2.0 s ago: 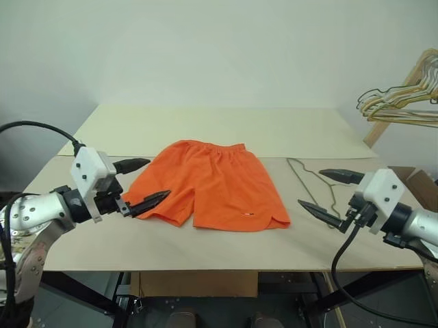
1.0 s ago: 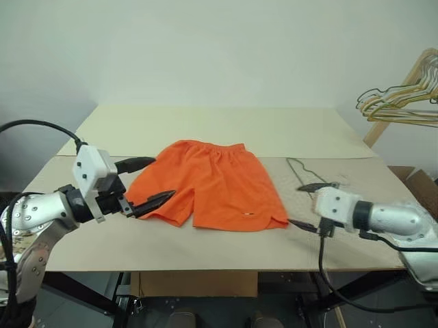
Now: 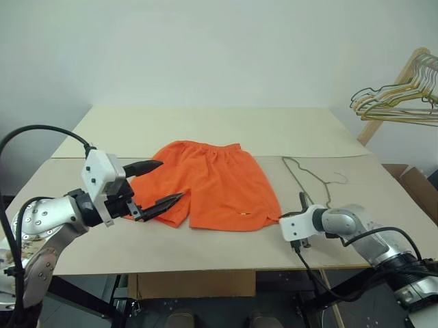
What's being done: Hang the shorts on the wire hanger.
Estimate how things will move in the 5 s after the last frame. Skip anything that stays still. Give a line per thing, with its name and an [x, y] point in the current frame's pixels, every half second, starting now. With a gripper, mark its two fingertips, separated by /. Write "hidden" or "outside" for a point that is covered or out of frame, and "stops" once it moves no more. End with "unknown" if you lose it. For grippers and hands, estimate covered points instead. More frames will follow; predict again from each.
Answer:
orange shorts: [203, 187] [188, 187] [178, 187] [176, 190] [172, 192] [169, 193] [164, 192] [154, 193] [152, 190] [152, 193] [155, 192]
olive green wire hanger: [314, 186] [313, 185] [314, 185] [311, 184] [306, 183] [303, 182] [302, 182] [303, 182] [306, 182] [313, 184] [315, 184]
left gripper: [164, 163]/[184, 193] [170, 175]/[186, 208] [176, 183]/[190, 216] [196, 198]/[205, 232] [209, 220]/[214, 248] [209, 239]/[212, 248] [191, 236]/[193, 240] [155, 240]/[156, 244] [145, 230]/[147, 234] [134, 233]/[136, 238] [127, 223]/[127, 234]
right gripper: [279, 217]/[280, 221] [215, 218]/[217, 221] [194, 213]/[198, 227] [223, 210]/[230, 240] [245, 212]/[253, 242] [251, 210]/[257, 240] [249, 208]/[254, 238] [236, 189]/[237, 217] [220, 172]/[222, 191] [221, 183]/[223, 187] [227, 193]/[228, 196]

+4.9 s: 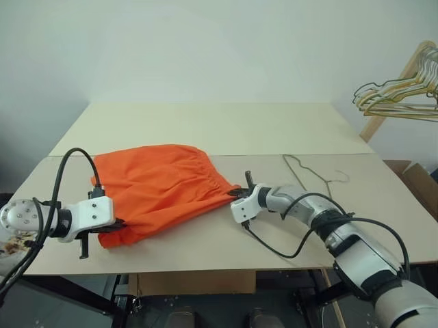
orange shorts: [155, 191] [157, 200] [157, 200] [159, 194] [179, 172] [197, 180] [190, 204] [194, 215] [191, 221] stops
olive green wire hanger: [315, 184] [313, 184] [313, 184] [315, 184] [315, 184] [300, 180] [307, 183] [307, 183] [307, 183] [307, 183] [303, 182]
left gripper: [125, 221]/[127, 225] [136, 229]/[129, 267] [149, 234]/[149, 264] [145, 232]/[146, 236] [162, 192]/[162, 196] [161, 202]/[161, 206] [142, 239]/[142, 243] [138, 241]/[136, 269] [166, 183]/[173, 217] [184, 173]/[192, 205] [186, 175]/[194, 207]
right gripper: [227, 192]/[229, 195] [225, 197]/[227, 200] [224, 199]/[227, 202] [227, 197]/[229, 200] [248, 173]/[249, 176] [261, 195]/[263, 198] [258, 223]/[260, 225] [275, 232]/[276, 256] [322, 202]/[313, 207] [332, 203]/[320, 207] [328, 203]/[319, 208]

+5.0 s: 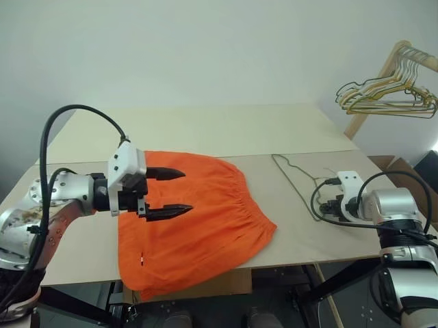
olive green wire hanger: [303, 182] [303, 185] [285, 139] [244, 152] [230, 153] [229, 147] [227, 150] [224, 162] [229, 179] [229, 186] [231, 194]
left gripper: [186, 175]/[194, 207] [186, 179]/[194, 211] [187, 156]/[198, 186] [180, 146]/[192, 170] [187, 165]/[196, 188] [193, 181]/[197, 192] [192, 186]/[195, 192] [188, 193]/[189, 198] [190, 200]/[191, 205] [190, 203]/[191, 208] [192, 200]/[192, 215]
right gripper: [328, 203]/[319, 208] [322, 200]/[320, 202] [315, 163]/[313, 171] [293, 151]/[292, 155] [284, 146]/[283, 150] [284, 141]/[283, 145] [283, 147]/[280, 153] [281, 156]/[273, 187] [271, 178]/[266, 206] [265, 196]/[263, 210] [269, 210]/[268, 215]

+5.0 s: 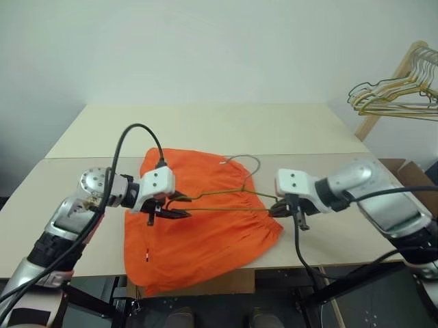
orange shorts: [192, 220] [192, 220] [192, 220] [191, 222] [188, 223] [187, 223] [182, 225] stops
olive green wire hanger: [231, 194] [296, 191] [307, 199] [309, 204] [306, 205] [305, 203] [294, 213] [300, 207] [293, 213] [280, 212] [270, 208]
left gripper: [192, 200]/[192, 215] [191, 185]/[193, 215] [194, 187]/[195, 220] [192, 192]/[193, 225] [191, 194]/[191, 227] [190, 196]/[190, 230] [190, 195]/[190, 228] [189, 195]/[188, 229] [189, 196]/[189, 229] [188, 199]/[188, 233] [188, 200]/[188, 235]
right gripper: [269, 210]/[268, 215] [309, 229]/[308, 232] [310, 237]/[308, 239] [316, 246]/[315, 249] [316, 248]/[314, 251] [313, 245]/[311, 247] [307, 256]/[305, 258] [312, 252]/[310, 254] [307, 257]/[305, 260] [291, 253]/[290, 256] [279, 248]/[277, 250]

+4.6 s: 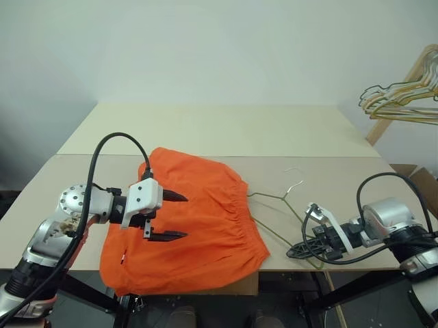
orange shorts: [181, 224] [181, 223] [181, 223] [185, 221] [186, 217] [186, 210] [180, 222] stops
olive green wire hanger: [277, 211] [269, 208] [260, 204] [260, 198] [257, 188] [242, 159] [220, 180] [219, 180] stops
left gripper: [188, 200]/[188, 234] [188, 201]/[188, 235] [187, 201]/[187, 236] [186, 200]/[186, 235] [188, 197]/[188, 231] [181, 180]/[181, 215] [183, 143]/[179, 179] [184, 155]/[182, 181] [186, 169]/[185, 183] [187, 183]/[189, 186] [188, 184]/[190, 187]
right gripper: [287, 252]/[286, 255] [276, 246]/[275, 249] [266, 241]/[264, 243] [262, 231]/[261, 234] [268, 224]/[266, 227] [261, 191]/[259, 193] [255, 194]/[253, 197] stops

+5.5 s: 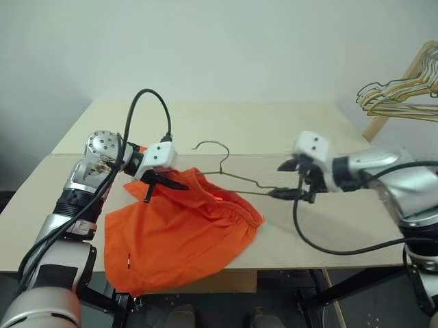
orange shorts: [177, 226] [177, 223] [173, 224] [172, 225] [184, 224] [199, 229] [199, 230] [198, 229] [199, 230] stops
olive green wire hanger: [216, 179] [220, 163] [221, 160] [221, 159] [218, 164] [211, 186] [207, 193] [206, 202] [212, 203] stops
left gripper: [187, 187]/[189, 189] [190, 179]/[191, 182] [190, 176]/[191, 179] [190, 175]/[191, 178] [187, 179]/[188, 182] [180, 195]/[181, 197] [174, 197]/[175, 200] [174, 206]/[174, 210] [182, 204]/[182, 207] stops
right gripper: [276, 169]/[266, 193] [313, 201]/[300, 215] [273, 221]/[265, 230] [237, 229]/[235, 232] [255, 217]/[253, 220] [275, 213]/[274, 216] [276, 213]/[275, 216] [273, 213]/[272, 216] [268, 203]/[261, 222] [268, 182]/[261, 204] [223, 180]/[216, 206]

